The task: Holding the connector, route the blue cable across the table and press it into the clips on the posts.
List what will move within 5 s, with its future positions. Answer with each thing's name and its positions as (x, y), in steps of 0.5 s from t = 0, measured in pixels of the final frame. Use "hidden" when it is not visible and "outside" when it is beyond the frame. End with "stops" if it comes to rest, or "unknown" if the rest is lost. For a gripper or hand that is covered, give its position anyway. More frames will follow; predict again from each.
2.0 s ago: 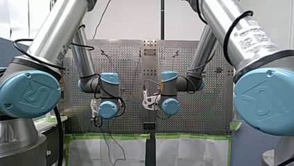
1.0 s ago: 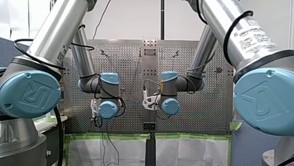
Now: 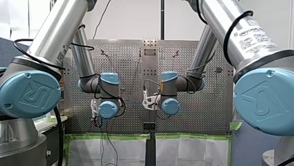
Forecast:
robot's right gripper: (157, 99) (157, 99) (157, 99) (157, 99) (157, 99) (157, 99) (157, 99) (157, 99) (157, 99) (157, 99) (152, 107)

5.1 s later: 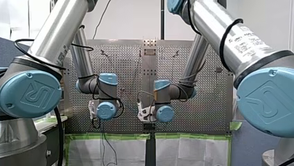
blue cable with connector: (107, 130) (108, 129) (105, 123) (104, 117) (105, 112) (102, 105) (102, 102) (102, 101) (101, 101) stops
robot's left gripper: (118, 101) (118, 99) (112, 91) (105, 80) (102, 67) (100, 54) (99, 52) (95, 50) (94, 50) (93, 50) (93, 52)
robot's right gripper: (152, 111) (152, 115) (142, 97) (136, 74) (133, 65) (130, 59) (128, 49) (127, 49) (124, 51) stops

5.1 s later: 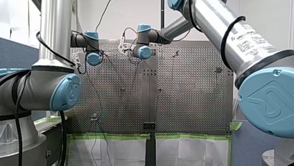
blue cable with connector: (99, 101) (99, 102) (99, 103) (100, 102) (100, 101) (102, 100) (104, 98) (104, 96) (103, 97) (105, 99) (105, 99)
robot's left gripper: (93, 52) (95, 58) (93, 58) (94, 62) (95, 63) (93, 65) (95, 56) (100, 50) (108, 50) (112, 52) (112, 53)
robot's right gripper: (126, 51) (129, 52) (128, 51) (127, 59) (127, 61) (128, 61) (129, 60) (129, 59) stops

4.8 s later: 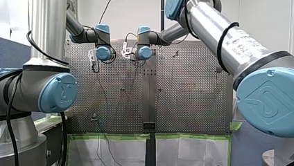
blue cable with connector: (106, 99) (104, 100) (102, 101) (102, 101) (107, 103) (113, 106) (115, 105) (115, 105) (116, 105) stops
robot's left gripper: (112, 53) (113, 56) (112, 59) (112, 61) (110, 68) (109, 76) (111, 86) (112, 88) (113, 92) (113, 88) (114, 89)
robot's right gripper: (131, 57) (131, 58) (131, 57) (131, 58) (132, 66) (133, 77) (135, 86) (137, 87) (138, 91) (140, 89) (142, 86)

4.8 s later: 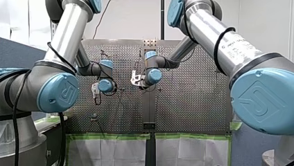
robot's left gripper: (114, 87) (114, 89) (114, 91) (112, 92) (115, 90) (120, 87) (125, 86) (131, 87) (134, 86) (134, 91) (134, 91)
robot's right gripper: (141, 87) (144, 86) (144, 86) (144, 86) (144, 86) (144, 86) (147, 86) stops

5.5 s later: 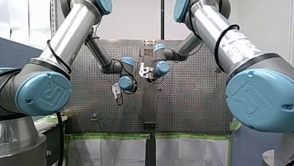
blue cable with connector: (119, 100) (119, 95) (117, 90) (116, 84) (117, 82) (117, 82) (118, 81) (119, 80) (119, 78) stops
robot's left gripper: (134, 86) (132, 75) (129, 66) (128, 51) (130, 47) (132, 55) stops
robot's right gripper: (148, 79) (150, 68) (149, 56) (150, 43) (152, 46) (152, 51) (154, 51) (159, 55) (161, 57) (162, 56) (164, 52)

